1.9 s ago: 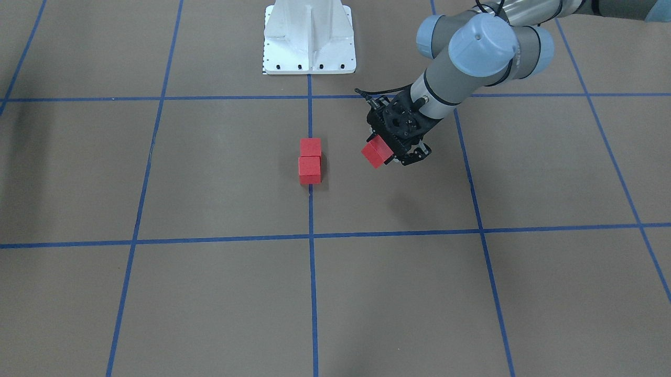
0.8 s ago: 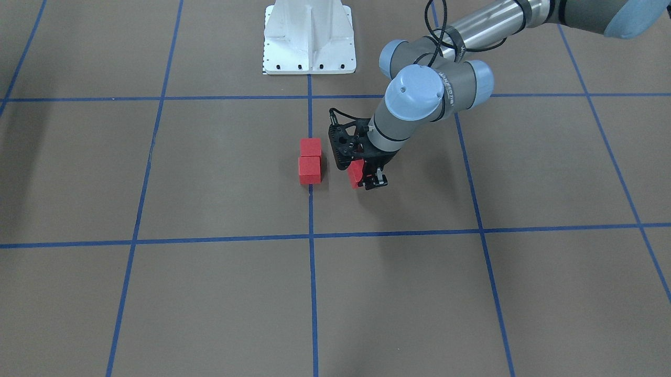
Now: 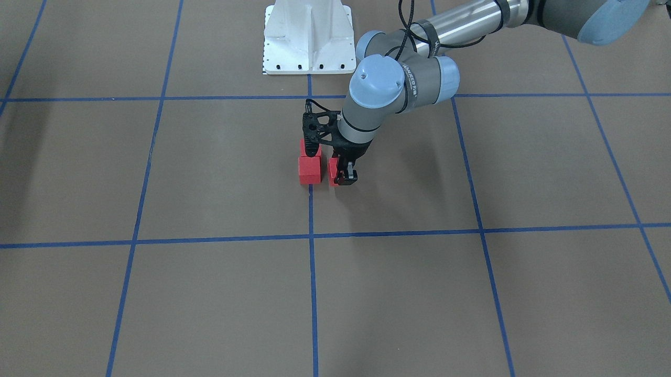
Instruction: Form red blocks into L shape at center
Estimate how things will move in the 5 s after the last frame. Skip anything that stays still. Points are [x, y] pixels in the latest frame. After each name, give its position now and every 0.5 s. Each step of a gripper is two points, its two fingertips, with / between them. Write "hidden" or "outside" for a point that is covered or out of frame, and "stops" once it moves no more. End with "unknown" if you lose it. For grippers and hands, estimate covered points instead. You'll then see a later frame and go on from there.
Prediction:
robot's left gripper: [336, 182]/[334, 163] [332, 178]/[331, 160] [328, 177]/[327, 158] [328, 178]/[326, 159] [327, 178]/[326, 159] [327, 177]/[325, 158] [327, 177]/[325, 158] [326, 177]/[325, 157] [331, 181]/[327, 149] [337, 165]/[332, 132] [437, 202]/[416, 170]

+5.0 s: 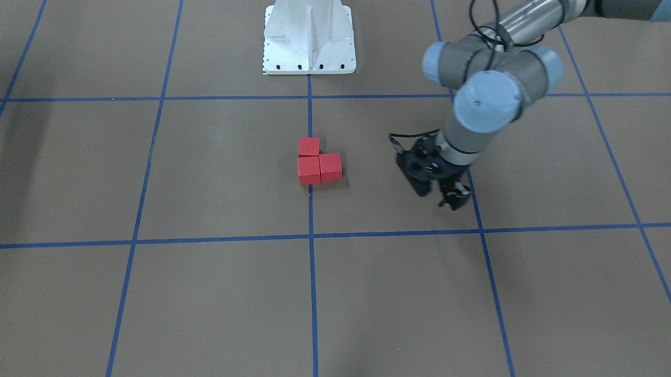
robot's left gripper: [434, 202]/[414, 170] [627, 200]/[584, 185] outside outside outside outside outside outside outside stops

